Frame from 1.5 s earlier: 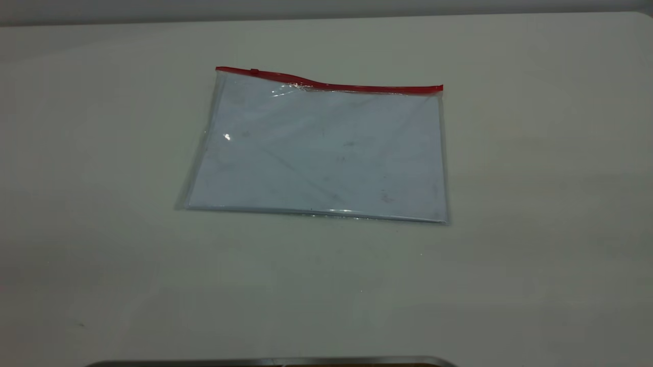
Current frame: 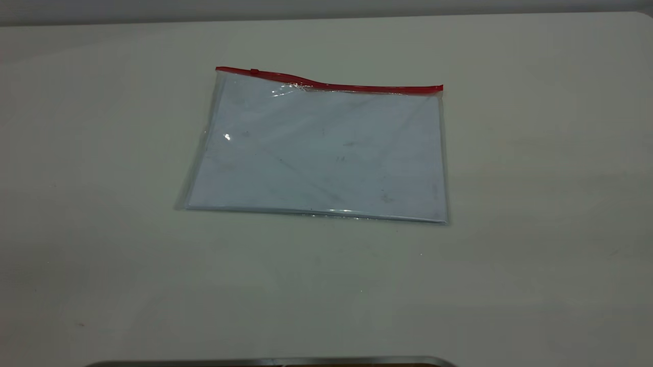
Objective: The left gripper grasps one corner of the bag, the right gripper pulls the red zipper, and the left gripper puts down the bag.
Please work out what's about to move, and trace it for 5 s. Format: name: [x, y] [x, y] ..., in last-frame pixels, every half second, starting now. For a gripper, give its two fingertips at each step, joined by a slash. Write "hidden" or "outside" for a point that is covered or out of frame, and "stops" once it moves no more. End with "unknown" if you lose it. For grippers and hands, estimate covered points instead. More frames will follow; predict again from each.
clear plastic bag with red zipper: [319, 149] [319, 149] [319, 149] [319, 149] [319, 149] [319, 149] [320, 149] [320, 148] [315, 147] [297, 171] [316, 187]
robot's left gripper: outside outside outside outside [117, 45]/[154, 37] [170, 82]/[199, 77] [207, 90]/[232, 85] [229, 99]/[248, 92] [250, 78]/[251, 79] [238, 77]/[237, 79] [283, 75]/[281, 78]
robot's right gripper: outside outside outside outside [593, 14]/[632, 9] [466, 68]/[497, 58] [458, 82]/[488, 71] [457, 75]/[488, 64] [443, 59]/[472, 46] [369, 83]/[389, 66] [307, 70]/[326, 55]

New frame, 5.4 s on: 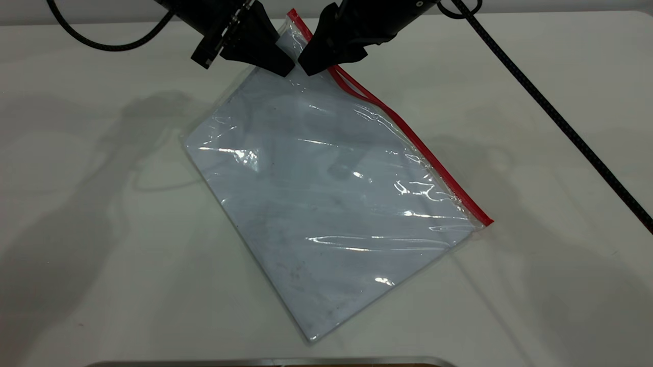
clear plastic bag with red zipper: [325, 181] [326, 181] [326, 180] [325, 178] [323, 175] [319, 167] [314, 160] [311, 163] [311, 164] [315, 163] [318, 163]
robot's left gripper: [293, 67]/[292, 69] [293, 68]/[292, 70] [295, 68]/[294, 70] [300, 63]/[299, 65] [301, 54]/[300, 56] [297, 53]/[296, 55] [297, 49]/[296, 51] [291, 57]/[291, 58] [292, 57]/[291, 58] [295, 53]/[295, 54] [301, 45]/[300, 46]
robot's right gripper: [303, 63]/[319, 52] [312, 55]/[314, 54] [321, 66]/[322, 65] [333, 75]/[335, 74] [338, 73]/[341, 71] [354, 111]/[357, 108] [360, 109]/[370, 102] [342, 74]/[365, 60] [336, 68]/[358, 55] [329, 59]/[347, 50] [333, 54]/[339, 51]

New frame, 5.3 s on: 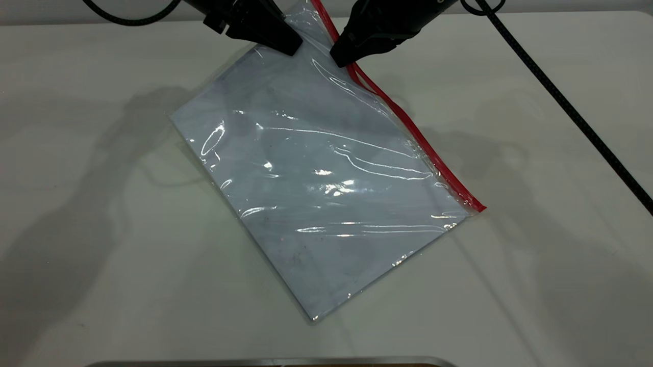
clear plastic bag with red zipper: [320, 162] [320, 167] [319, 172] [316, 176] [313, 180] [306, 167] [302, 159] [305, 169] [300, 177] [299, 186] [299, 189]
robot's left gripper: [300, 45]/[300, 47] [302, 48]/[301, 50] [304, 51]/[304, 52] [305, 53]/[304, 54] [306, 56]/[306, 57] [295, 46]/[295, 48] [274, 40]/[273, 41] [260, 58]/[260, 59] [250, 65]/[249, 67] [227, 63]/[234, 76] outside
robot's right gripper: [336, 57]/[337, 56] [344, 74]/[346, 73] [354, 82]/[355, 81] [356, 96]/[357, 95] [363, 103]/[364, 102] [374, 112]/[376, 111] [412, 156]/[414, 154] [470, 185]/[472, 182] [460, 182]/[469, 173] [444, 140]/[462, 122] outside

